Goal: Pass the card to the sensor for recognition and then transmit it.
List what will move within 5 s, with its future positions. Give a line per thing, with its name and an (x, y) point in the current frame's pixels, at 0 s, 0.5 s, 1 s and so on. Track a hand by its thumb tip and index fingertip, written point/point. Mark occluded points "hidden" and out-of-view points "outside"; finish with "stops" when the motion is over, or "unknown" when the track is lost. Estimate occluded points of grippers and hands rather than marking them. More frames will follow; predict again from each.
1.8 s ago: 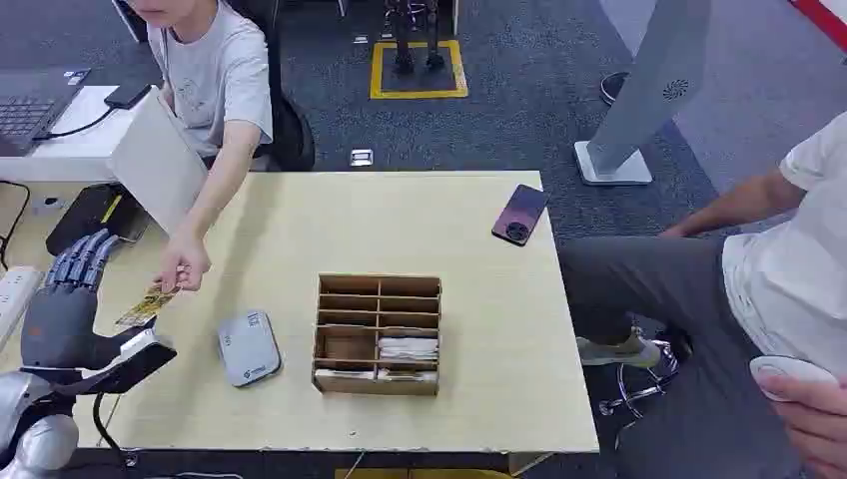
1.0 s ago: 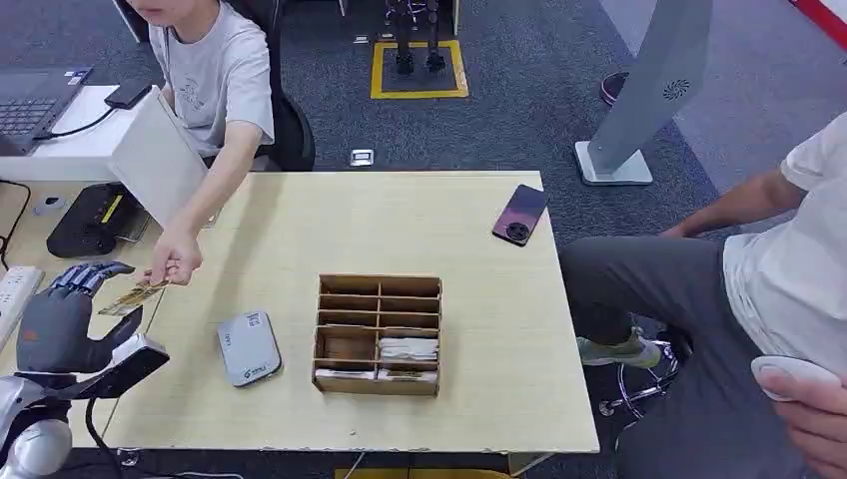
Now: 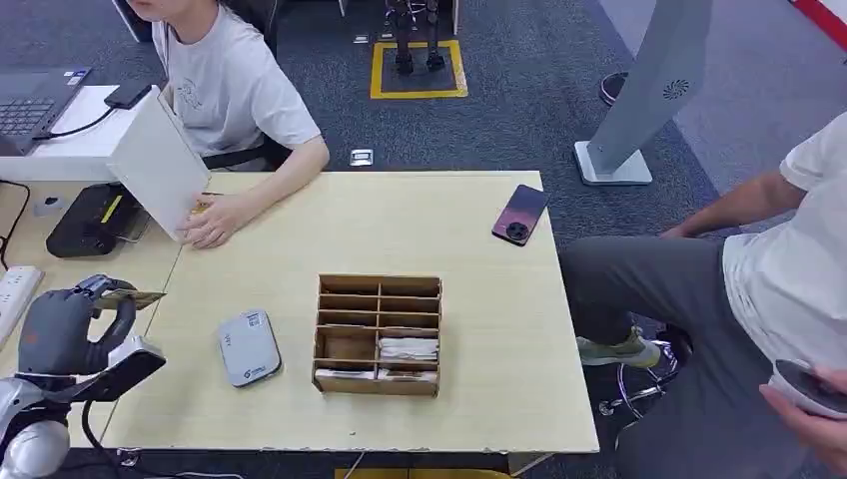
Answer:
gold patterned card: (132, 298) (171, 303) (176, 304) (176, 319) (177, 320) (183, 329) (205, 345) (217, 350) stops
five-fingered robot hand: (128, 300)/(132, 288) (164, 306)/(163, 290) (169, 306)/(168, 291) (169, 320)/(165, 304) (171, 321)/(167, 305) (176, 331)/(169, 315) (201, 346)/(191, 337) (215, 351)/(203, 345) stops
left person's left hand: (199, 200)/(179, 228) (201, 197)/(183, 221) (200, 201)/(183, 222) (197, 202)/(180, 224) (196, 205)/(179, 226) (217, 262)/(221, 283) (224, 295)/(228, 314) stops
right person's left hand: (813, 369)/(761, 388) (794, 384)/(745, 405) (764, 390)/(724, 412) (741, 388)/(705, 409) (722, 381)/(690, 401) (712, 382)/(682, 402) (701, 376)/(672, 396) (690, 371)/(662, 392) (682, 379)/(656, 402) (677, 389)/(654, 413) (673, 398)/(652, 424)

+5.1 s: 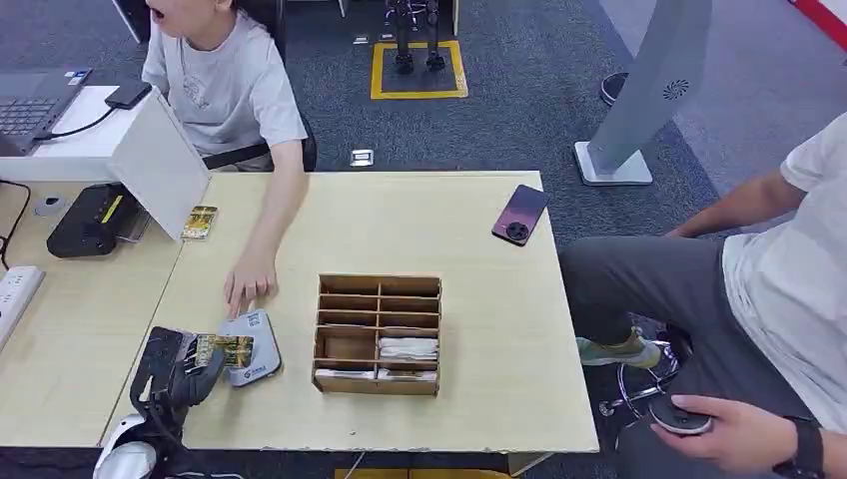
gold patterned card: (221, 351) (212, 349) (218, 348) (221, 349) (211, 335) (147, 274) (144, 270) (143, 250) stops
five-fingered robot hand: (220, 352)/(206, 345) (210, 351)/(200, 345) (216, 349)/(205, 344) (218, 349)/(208, 344) (209, 338)/(195, 331) (140, 279)/(130, 274) (138, 275)/(126, 271) (144, 255)/(134, 243) (150, 252)/(138, 239) (151, 253)/(140, 239) (144, 252)/(133, 239)
left person's left hand: (228, 299)/(233, 318) (232, 299)/(241, 318) (233, 299)/(241, 319) (232, 294)/(238, 304) (238, 274)/(232, 285) (242, 269)/(233, 274) (189, 222)/(180, 246) (176, 238)/(164, 255) (179, 237)/(168, 252) (180, 237)/(168, 253) (174, 236)/(161, 252)
right person's left hand: (672, 400)/(651, 426) (674, 398)/(652, 426) (692, 397)/(663, 415) (793, 402)/(733, 417) (796, 376)/(743, 393) (779, 339)/(740, 365) (748, 315)/(704, 314) (748, 322)/(699, 322) (747, 322)/(702, 327) (729, 323)/(706, 344) (734, 331)/(713, 356)

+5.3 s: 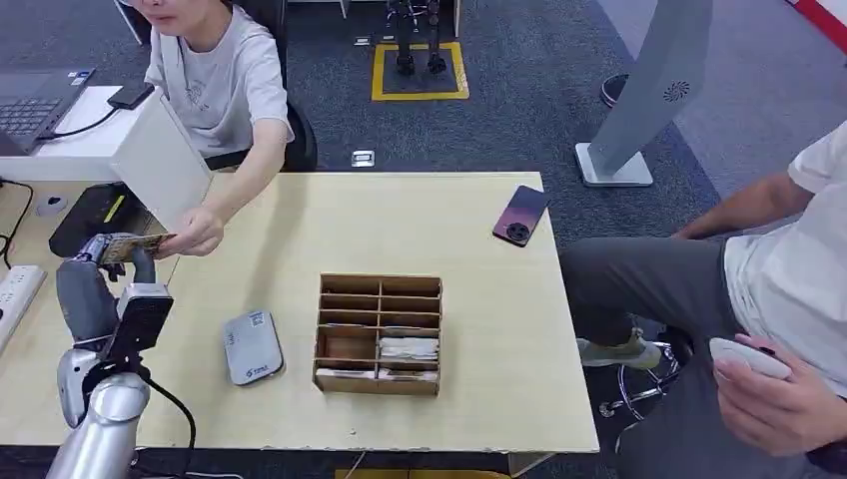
gold patterned card: (139, 246) (142, 247) (143, 247) (157, 243) (178, 237) (198, 230) stops
five-fingered robot hand: (140, 251)/(128, 239) (143, 254)/(131, 241) (145, 254)/(133, 241) (153, 257)/(124, 232) (165, 261)/(107, 217) (178, 265)/(91, 203) (184, 286)/(91, 215) (189, 311)/(95, 233) (195, 330)/(100, 244) (196, 331)/(99, 243) (279, 381)/(257, 304)
left person's left hand: (171, 236)/(157, 251) (173, 237)/(161, 253) (175, 238)/(163, 253) (183, 236)/(173, 251) (194, 234)/(188, 247) (205, 231)/(203, 244) (201, 227)/(198, 240) (193, 222)/(187, 236) (199, 209)/(189, 233) (210, 205)/(193, 222) (196, 215)/(189, 234)
right person's left hand: (737, 336)/(717, 364) (738, 336)/(719, 359) (741, 333)/(720, 356) (763, 336)/(741, 356) (796, 342)/(777, 358) (830, 348)/(812, 360) outside outside (836, 319)/(824, 329) (810, 304)/(776, 299) (807, 306)/(772, 301)

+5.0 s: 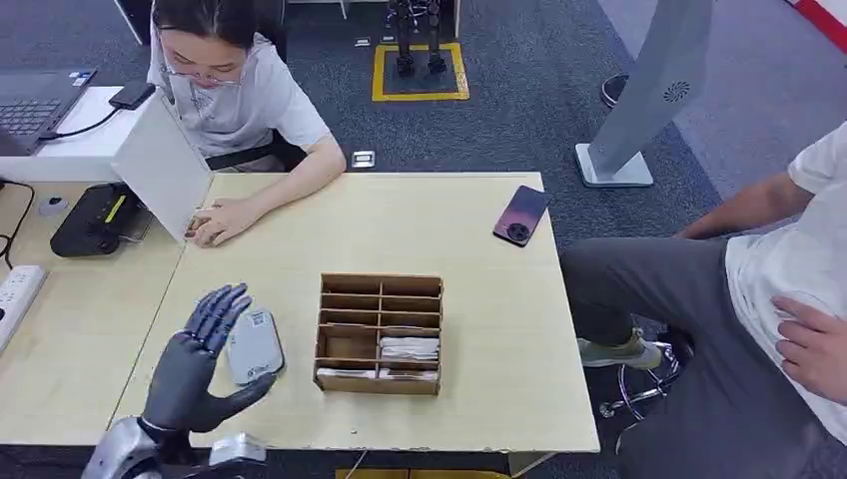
five-fingered robot hand: (273, 377)/(249, 299) (304, 408)/(297, 331) (300, 403)/(300, 330) (297, 399)/(299, 328) (296, 398)/(299, 328) (298, 398)/(308, 334) (307, 403)/(332, 348) (315, 405)/(343, 352) (323, 408)/(353, 356) (330, 409)/(363, 357) (336, 404)/(367, 352)
left person's left hand: (196, 214)/(189, 234) (196, 210)/(188, 223) (199, 208)/(186, 223) (199, 207)/(183, 225) (197, 205)/(180, 226) (196, 203)/(179, 225) (197, 202)/(182, 221) stops
right person's left hand: (807, 306)/(773, 302) (800, 309)/(761, 304) (793, 314)/(752, 310) (793, 311)/(752, 307) (796, 305)/(756, 301) (795, 301)/(755, 299) (787, 304)/(745, 301) (785, 299)/(744, 296) (783, 294)/(742, 291) stops

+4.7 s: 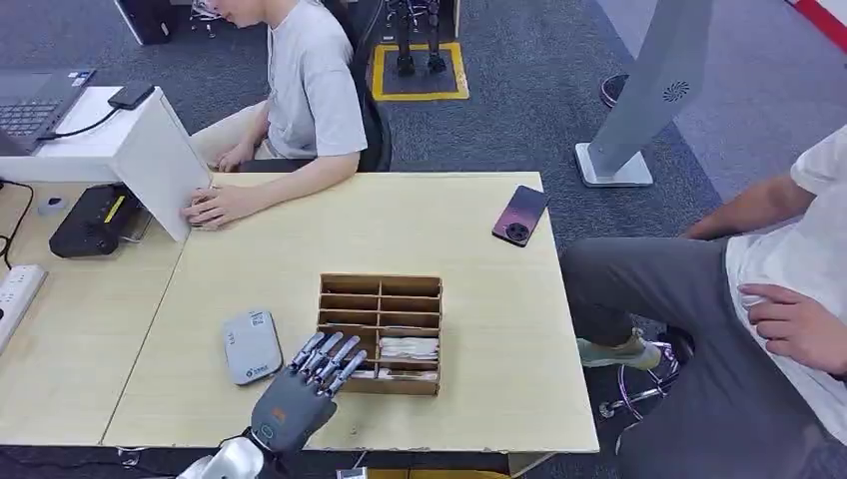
brown-gold card: (344, 377) (344, 377) (344, 377) (344, 377) (344, 377) (344, 377) (343, 377) (343, 377) (300, 316) (178, 160) (85, 56)
five-fingered robot hand: (333, 405)/(364, 353) (339, 404)/(369, 351) (343, 404)/(369, 348) (343, 403)/(369, 347) (344, 403)/(369, 346) (344, 402)/(369, 345) (342, 392)/(355, 361) (340, 386)/(347, 371) (297, 320)/(298, 303) (168, 152)/(165, 133) (66, 44)/(66, 23)
left person's left hand: (197, 192)/(184, 212) (197, 198)/(185, 220) (196, 195)/(185, 216) (200, 192)/(186, 211) (204, 190)/(187, 207) (208, 188)/(188, 202) (207, 190)/(185, 204) (207, 192)/(189, 208) (206, 188)/(194, 204) (203, 184)/(190, 198) (172, 151)/(159, 180)
left person's right hand: (236, 165)/(220, 169) (234, 164)/(220, 169) (249, 168)/(232, 172) (251, 168)/(233, 172) (252, 169)/(235, 173) (254, 169)/(237, 173) (251, 169)/(234, 173) (248, 168)/(231, 171) (248, 163)/(231, 169) (249, 158)/(234, 167) (251, 156)/(237, 165)
right person's left hand: (781, 290)/(741, 288) (783, 286)/(744, 283) (776, 287)/(735, 284) (776, 291)/(735, 289) (776, 294)/(736, 294) (776, 298)/(737, 299) (776, 299)/(737, 300) (777, 299)/(737, 300) outside outside (814, 236)/(810, 275)

